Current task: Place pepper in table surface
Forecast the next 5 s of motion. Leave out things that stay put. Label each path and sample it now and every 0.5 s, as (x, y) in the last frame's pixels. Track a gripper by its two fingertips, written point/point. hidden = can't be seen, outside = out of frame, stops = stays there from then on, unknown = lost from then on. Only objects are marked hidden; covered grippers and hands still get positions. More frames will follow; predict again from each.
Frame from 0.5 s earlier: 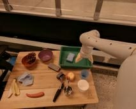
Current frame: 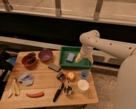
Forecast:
robot's right gripper: (78, 61)/(92, 62) (78, 61)/(92, 62) (78, 61)/(92, 62) (78, 61)/(92, 62) (72, 60)/(86, 58) (57, 68)/(71, 60) (55, 69)/(69, 61) (46, 73)/(59, 63) (36, 79)/(47, 67) (33, 80)/(45, 68) (32, 84)/(43, 72)

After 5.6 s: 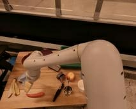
red chili pepper: (35, 95) (35, 95) (35, 95) (35, 95) (35, 95) (35, 95) (35, 96) (36, 95) (39, 88) (43, 82) (45, 82)
robot's right gripper: (28, 90)/(39, 77) (28, 91)/(39, 78) (30, 94)/(42, 82) (30, 96)/(42, 83) (29, 98)/(41, 85) (29, 101)/(41, 89) (32, 100)/(39, 93) (34, 97)/(37, 95) (38, 88)/(41, 86) (45, 82)/(47, 80) (43, 84)/(51, 79)

